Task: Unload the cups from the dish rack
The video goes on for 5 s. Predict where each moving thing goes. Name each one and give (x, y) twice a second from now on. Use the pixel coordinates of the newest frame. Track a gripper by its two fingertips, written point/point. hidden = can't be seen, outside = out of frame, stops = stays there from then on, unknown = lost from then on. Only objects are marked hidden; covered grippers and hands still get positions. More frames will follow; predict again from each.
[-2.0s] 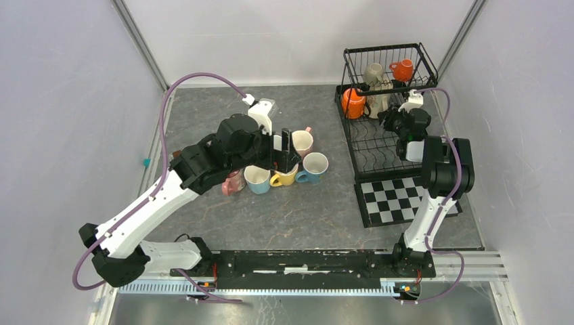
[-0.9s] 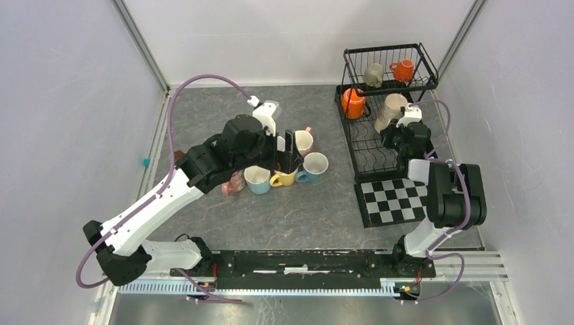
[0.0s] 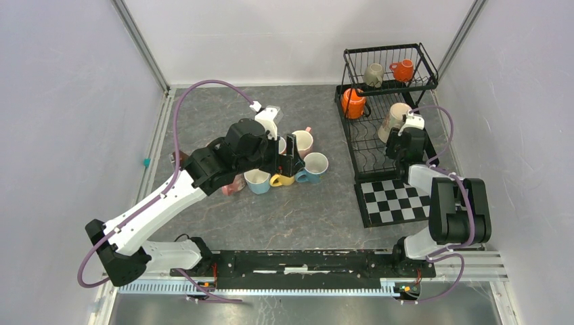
tall cream floral mug: (393, 122) (393, 123) (393, 123) (389, 122) (385, 121) (366, 123) (344, 121) (338, 116) (332, 111) stops
robot's left gripper: (279, 157)/(304, 163) (279, 156)/(303, 163) (278, 155)/(302, 161) (281, 157)/(304, 159) (293, 153)/(311, 148) (311, 152)/(323, 142) (312, 141)/(321, 129) (319, 123)/(320, 113) (320, 111)/(316, 106) stops
robot's right gripper: (387, 144)/(397, 146) (387, 143)/(396, 145) (390, 143)/(395, 144) (391, 143)/(395, 144) (378, 143)/(383, 143) (359, 146)/(363, 146) (338, 146)/(341, 145) (328, 141)/(331, 141) (325, 133)/(326, 132) (323, 134)/(324, 133) (323, 134)/(327, 130)

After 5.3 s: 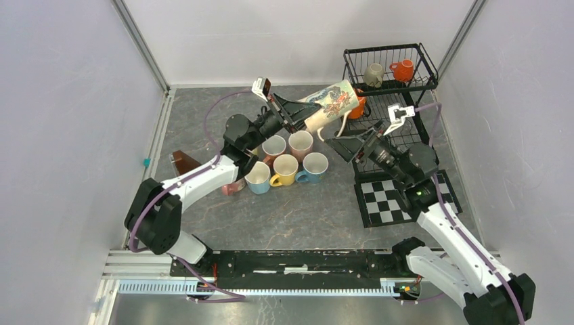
tall cream floral mug: (327, 109) (308, 126) (279, 155) (254, 185) (243, 200) (240, 206) (242, 204) (242, 203) stops
robot's left gripper: (321, 106)/(320, 105) (309, 114)/(310, 113) (281, 146)/(282, 146) (261, 181)/(262, 181) (249, 199)/(251, 199) (250, 200)/(253, 200) (252, 198)/(254, 198) (253, 195)/(257, 195) (252, 195)/(262, 194) (248, 193)/(267, 192) (249, 188)/(273, 187)
robot's right gripper: (326, 138)/(336, 132) (335, 141)/(352, 133) (334, 142)/(353, 136) (337, 144)/(358, 138) (338, 146)/(360, 140) (338, 147)/(360, 141) (336, 149)/(357, 142) (335, 150)/(356, 143) (336, 152)/(357, 145) (338, 153)/(360, 148) (341, 150)/(365, 147)

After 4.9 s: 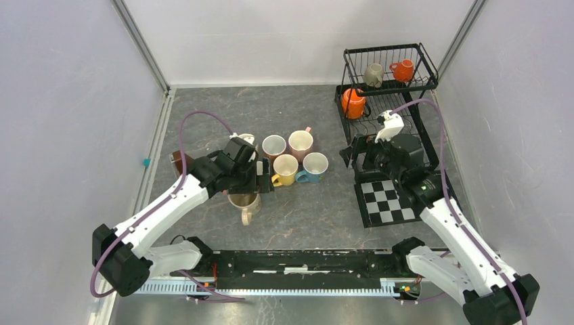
robot's left gripper: (248, 190)/(272, 189) (251, 193)/(275, 192) (256, 204)/(280, 205) (259, 207)/(283, 209) (256, 203)/(277, 205) (258, 203)/(261, 203) (254, 204)/(256, 205) (257, 203)/(258, 204) (258, 199)/(267, 201) (250, 193)/(276, 198) (256, 175)/(281, 179)
robot's right gripper: (341, 151)/(365, 147) (339, 147)/(363, 145) (337, 148)/(361, 145) (335, 148)/(358, 145) (334, 149)/(357, 145) (334, 150)/(357, 147) (334, 150)/(357, 147) (334, 152)/(357, 148) (334, 152)/(357, 148) (339, 149)/(364, 146) (362, 132)/(386, 132)

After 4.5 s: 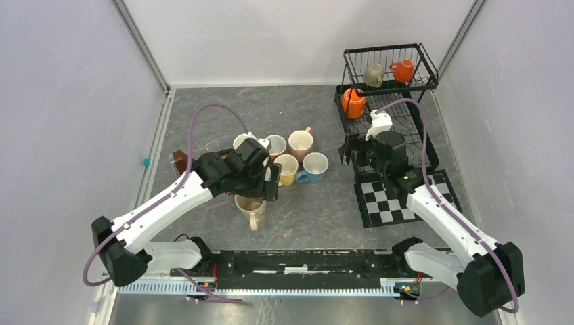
robot's left gripper: (250, 192)/(276, 197) (256, 175)/(282, 179) (261, 169)/(285, 175) (262, 168)/(286, 173) (265, 168)/(289, 173) stops
robot's right gripper: (340, 148)/(364, 145) (362, 132)/(386, 132) (369, 122)/(384, 125) (375, 112)/(379, 114) (381, 102)/(381, 102) (377, 103)/(377, 103) (371, 104)/(371, 104) (364, 115)/(365, 115) (364, 117)/(365, 119) (359, 117)/(364, 119) (355, 111)/(361, 113)

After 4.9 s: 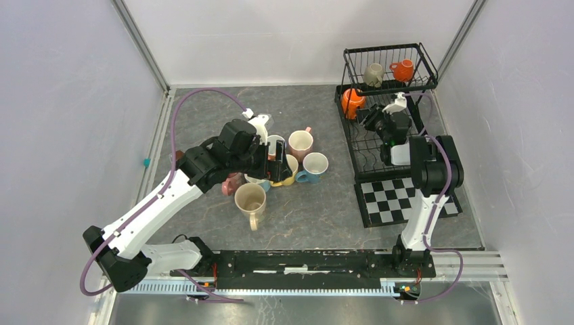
orange mug with black handle: (354, 103) (355, 103) (369, 108) (374, 117) (377, 121) (379, 124) (382, 126) (373, 122) (363, 118) (354, 107) (343, 103)
robot's left gripper: (268, 168)/(291, 173) (268, 169)/(291, 173) (268, 169)/(292, 174) (270, 171)/(293, 176) (272, 173)/(294, 178) (282, 170)/(302, 169) (296, 159)/(313, 152) (309, 140)/(315, 123) (321, 131)/(320, 110) (325, 125)/(318, 103) (329, 110)/(319, 93)
robot's right gripper: (356, 111)/(363, 112) (352, 114)/(359, 115) (355, 116)/(357, 116) (358, 124)/(360, 124) (361, 134)/(362, 135) (361, 134)/(363, 135) (363, 131)/(364, 131) (361, 124)/(362, 125) (348, 125)/(349, 125) (341, 114)/(341, 114) (332, 111)/(332, 111)

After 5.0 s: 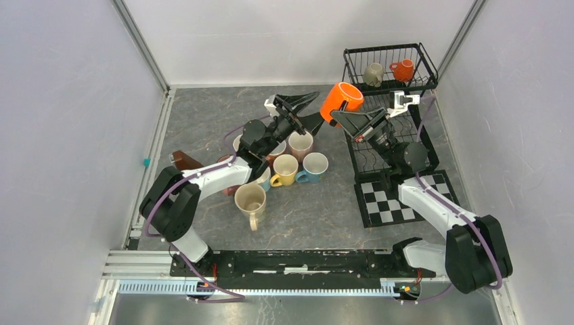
orange mug with black handle: (342, 103) (339, 97) (339, 96) (335, 93) (327, 89) (315, 113) (302, 144) (293, 175) (291, 196) (287, 202) (284, 205)
robot's left gripper: (330, 109)/(320, 93) (331, 98)/(324, 90) (329, 87)/(328, 87) (324, 83)/(323, 82) (317, 82)/(316, 81) (302, 87)/(302, 86) (303, 129)/(303, 128) (303, 164)/(304, 164) (304, 192)/(306, 193) (300, 198)/(301, 199) (296, 202)/(297, 203)
robot's right gripper: (332, 111)/(331, 111) (332, 109)/(332, 108) (332, 107)/(331, 107) (335, 110)/(330, 107) (338, 121)/(334, 112) (332, 134)/(343, 129) (337, 149)/(357, 148) (343, 156)/(366, 156) (360, 148)/(385, 155) (363, 147)/(388, 154) (362, 144)/(388, 150)

